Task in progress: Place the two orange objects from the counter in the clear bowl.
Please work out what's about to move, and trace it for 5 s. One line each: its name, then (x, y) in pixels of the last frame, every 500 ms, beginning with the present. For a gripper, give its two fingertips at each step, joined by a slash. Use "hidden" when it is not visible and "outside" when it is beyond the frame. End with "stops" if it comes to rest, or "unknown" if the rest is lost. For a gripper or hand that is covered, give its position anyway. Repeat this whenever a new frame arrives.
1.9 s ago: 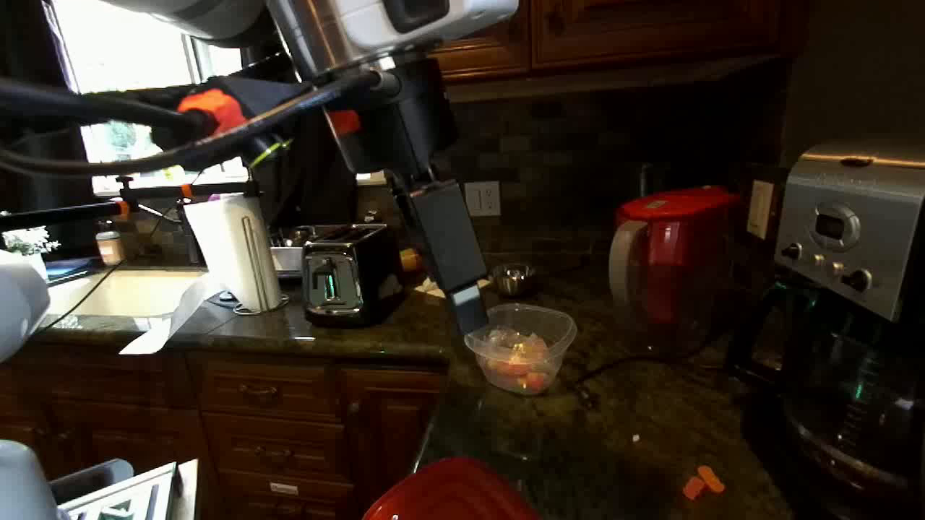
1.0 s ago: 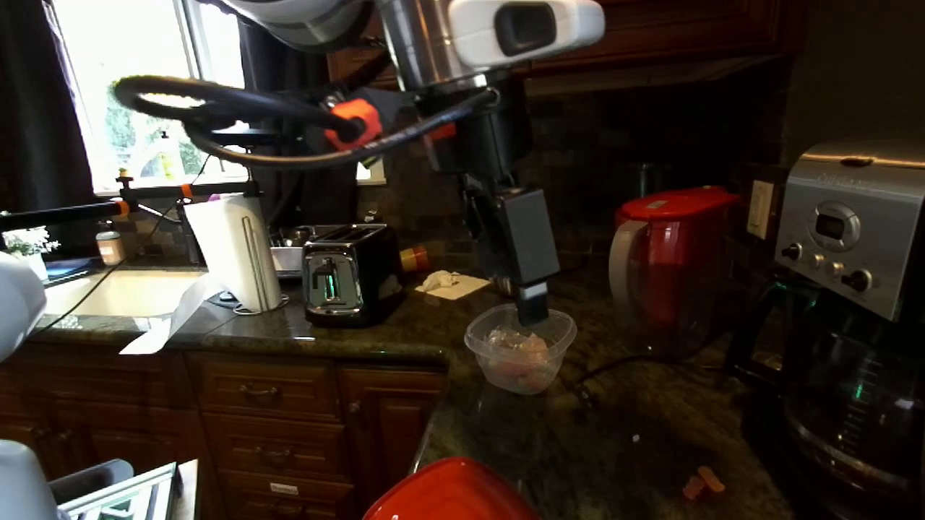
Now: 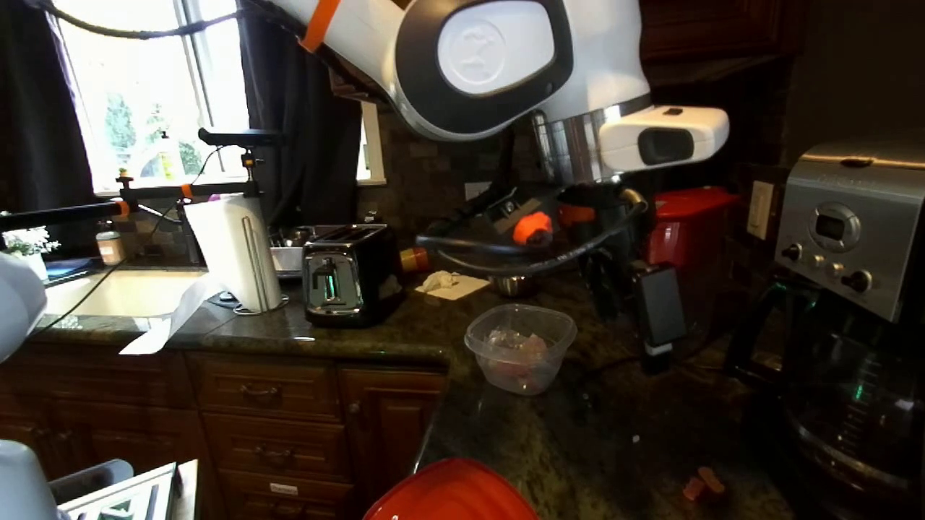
small red-orange food chunk: (694, 488) (694, 488) (694, 488) (694, 488) (692, 487) (665, 426) (558, 330) (487, 307) (503, 338) (519, 369) (520, 371)
gripper: (658, 368)/(611, 322) (685, 452)/(640, 395) (728, 516)/(683, 446) (723, 510)/(693, 459) (692, 487)/(686, 476) (677, 432)/(673, 426) (557, 328)/(554, 325) (488, 309)/(474, 300) (507, 311)/(467, 290) (537, 320)/(491, 297) (556, 338)/(509, 313)

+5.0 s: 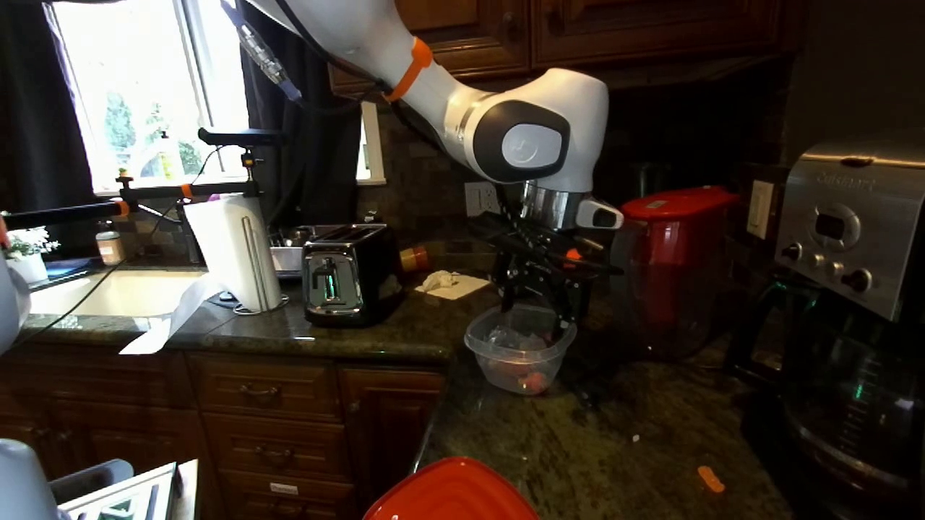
gripper: (556, 338)/(509, 313) (563, 336)/(515, 313) (567, 329)/(518, 308) (572, 335)/(522, 313) (572, 340)/(522, 318) (567, 353)/(517, 330) (566, 342)/(516, 321) (567, 313)/(516, 296) (637, 338)/(580, 308) (702, 420)/(628, 370) (717, 475)/(651, 414)

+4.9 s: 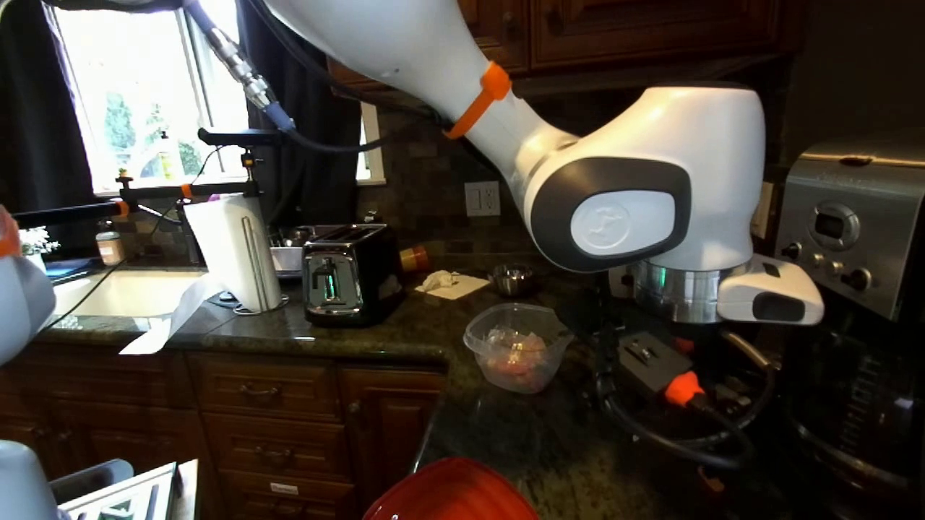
gripper: (713, 470)/(647, 410) (737, 502)/(677, 436) (737, 507)/(682, 446) (719, 493)/(691, 459) (715, 486)/(703, 471) (706, 456)/(699, 448) (709, 440)/(680, 408) (731, 488)/(684, 424) (731, 500)/(691, 441) (738, 507)/(712, 468) (740, 495)/(728, 477)

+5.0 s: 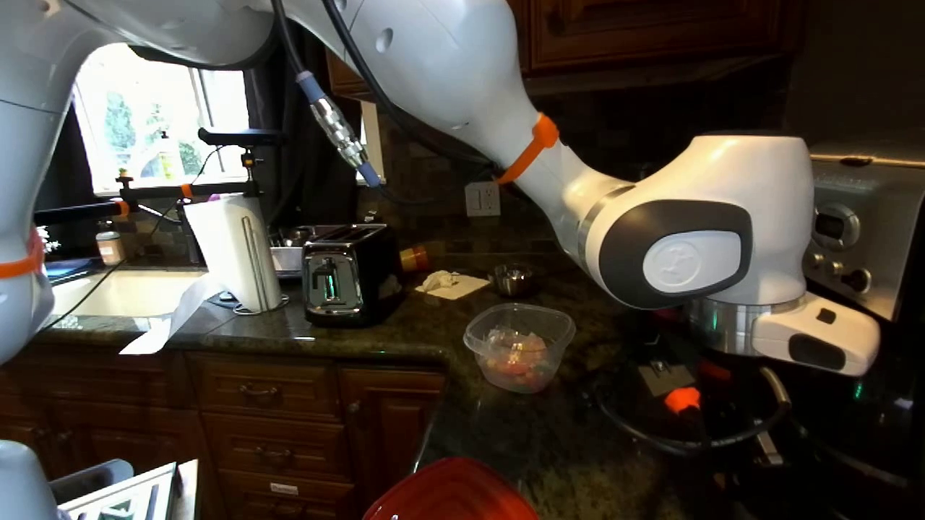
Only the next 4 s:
elongated orange food piece: (724, 485) (682, 439) (585, 356) (502, 306) (517, 318) (532, 330) (542, 344) (535, 363) (530, 374)
gripper: (740, 495)/(728, 477) (696, 437)/(692, 432) (586, 349)/(583, 346) (499, 301)/(495, 298) (518, 310)/(486, 295) (543, 322)/(496, 299) (554, 335)/(506, 312) (559, 336)/(509, 314) (582, 325)/(533, 304)

